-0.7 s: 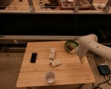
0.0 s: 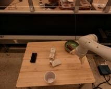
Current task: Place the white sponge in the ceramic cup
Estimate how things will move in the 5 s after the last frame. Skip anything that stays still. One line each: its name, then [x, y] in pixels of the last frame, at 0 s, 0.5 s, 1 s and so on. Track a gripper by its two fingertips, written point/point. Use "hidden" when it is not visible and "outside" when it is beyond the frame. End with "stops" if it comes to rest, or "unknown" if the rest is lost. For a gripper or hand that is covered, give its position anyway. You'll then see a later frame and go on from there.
robot's right gripper: [80, 63]/[70, 54] [80, 63]/[70, 54] [80, 63]/[70, 54] [80, 63]/[70, 54] [79, 63]/[70, 54] [70, 63]/[61, 55] [66, 63]/[59, 55] [64, 64]/[57, 56] [63, 64]/[57, 56] [62, 65]/[56, 56] [60, 64]/[55, 57]

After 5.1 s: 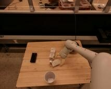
white sponge: [56, 63] [56, 62] [56, 62] [56, 63] [55, 65] [54, 69] [53, 73] [51, 75] [50, 76] [49, 76] [47, 74]
robot's right gripper: [59, 64]/[55, 58] [58, 62]/[57, 61] [59, 58]/[58, 57] [59, 59]/[59, 59] [56, 62]/[56, 61] [55, 66]/[54, 65] [54, 69]/[53, 69] [52, 71]/[51, 70] [52, 73]/[49, 70] [54, 74]/[46, 69] [54, 74]/[46, 69]

